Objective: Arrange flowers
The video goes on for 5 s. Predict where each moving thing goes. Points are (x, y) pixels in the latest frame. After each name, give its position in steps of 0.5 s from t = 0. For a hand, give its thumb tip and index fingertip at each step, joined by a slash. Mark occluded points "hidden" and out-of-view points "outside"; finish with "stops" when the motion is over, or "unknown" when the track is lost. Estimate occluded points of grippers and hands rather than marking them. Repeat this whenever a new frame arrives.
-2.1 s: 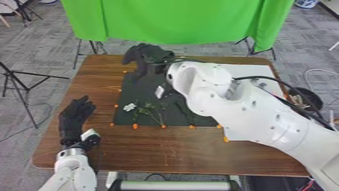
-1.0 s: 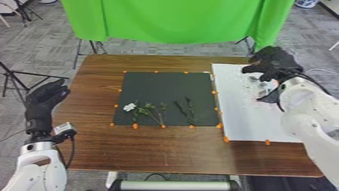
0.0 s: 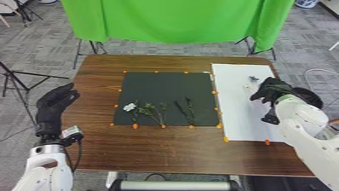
left hand: (78, 95)/(73, 84) (79, 96)/(73, 85) (74, 98)/(67, 87) (76, 98)/(69, 87) (80, 98)/(73, 87) (87, 95)/(81, 85) (89, 95)/(83, 86) (88, 97)/(82, 87) (89, 99)/(82, 89) stops
right hand: (251, 99)/(258, 93) (253, 106)/(256, 101) (251, 84)/(253, 80) (203, 79)/(204, 74) (149, 83)/(148, 77) (129, 95)/(128, 88) (126, 98)/(124, 91) (131, 99)/(129, 92) (134, 100)/(132, 92) (128, 91)/(129, 79) (129, 90)/(134, 76)

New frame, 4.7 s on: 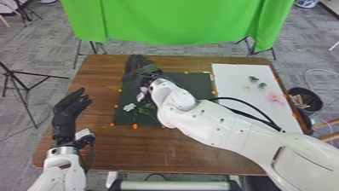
large pink flower: (275, 98) (275, 98) hidden (275, 98) (276, 87) (278, 77) (265, 70) (195, 80) (135, 98) (137, 110) (138, 103)
left hand: (91, 101)/(83, 89) (92, 101)/(85, 90) (88, 105)/(81, 94) (87, 106)/(80, 95) (87, 106)/(80, 95) (88, 107)/(80, 96) (88, 107)/(81, 96) (88, 107)/(81, 96) (89, 106)/(82, 95) (90, 105)/(83, 93) (92, 103)/(84, 92)
right hand: (123, 85)/(126, 71) (132, 93)/(139, 79) (192, 46)/(200, 34) (270, 77)/(286, 68) (273, 75)/(285, 68) (275, 73)/(284, 68) (263, 74)/(269, 69) (196, 83)/(197, 76) (137, 101)/(135, 92) (139, 110)/(136, 103) (140, 107)/(138, 99)

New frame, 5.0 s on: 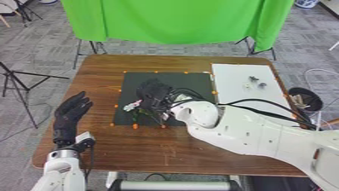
large pink flower: (138, 103) (139, 103) (141, 103) (143, 105) stops
white daisy: (247, 86) (247, 86) (247, 86) (247, 86) hidden hidden hidden (247, 86) hidden hidden (207, 75)
right hand: (140, 107)/(138, 99) (142, 106)/(139, 98) (142, 106)/(140, 98) (147, 104)/(142, 94) (151, 92)/(150, 78) (191, 70)/(199, 59) (215, 74)/(225, 64) (230, 84)/(239, 75) (239, 91)/(247, 82) (243, 93)/(247, 88) (207, 80)/(210, 74)

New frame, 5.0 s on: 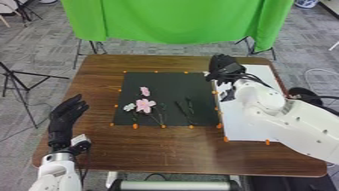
white daisy: (207, 75) (153, 88) (154, 95) (151, 97) (154, 100) stops
right hand: (207, 80)/(210, 74) (153, 92)/(153, 85) (155, 99)/(155, 92) (151, 100)/(151, 93) (155, 102)/(155, 94) (166, 89)/(169, 76) (194, 73)/(202, 58) (230, 84)/(242, 71) (247, 92)/(259, 82) (253, 95)/(259, 88) (251, 87)/(255, 82)

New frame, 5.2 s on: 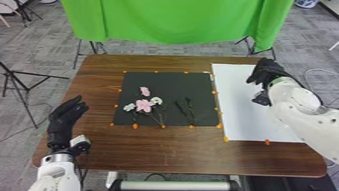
right hand: (247, 82)/(253, 76) (195, 74)/(200, 69) (163, 92)/(166, 86) (158, 99)/(161, 93) (160, 94)/(164, 89) (164, 89)/(168, 84) (176, 89)/(180, 84) (180, 91)/(184, 88) (180, 88)/(185, 88) (178, 79)/(188, 87) (177, 81)/(188, 88)

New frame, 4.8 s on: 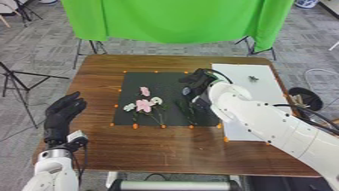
dark star-shaped flower: (254, 79) (254, 79) (254, 79) (254, 79) hidden hidden (251, 77) (243, 74) (224, 89) (211, 103) (203, 107)
right hand: (179, 81)/(189, 88) (175, 81)/(186, 88) (173, 82)/(184, 89) (188, 70)/(201, 70) (216, 70)/(230, 59) (236, 82)/(248, 73) (242, 84)/(250, 77) (240, 80)/(245, 75) (224, 94)/(227, 89) (211, 109)/(214, 103) (203, 113)/(207, 106)

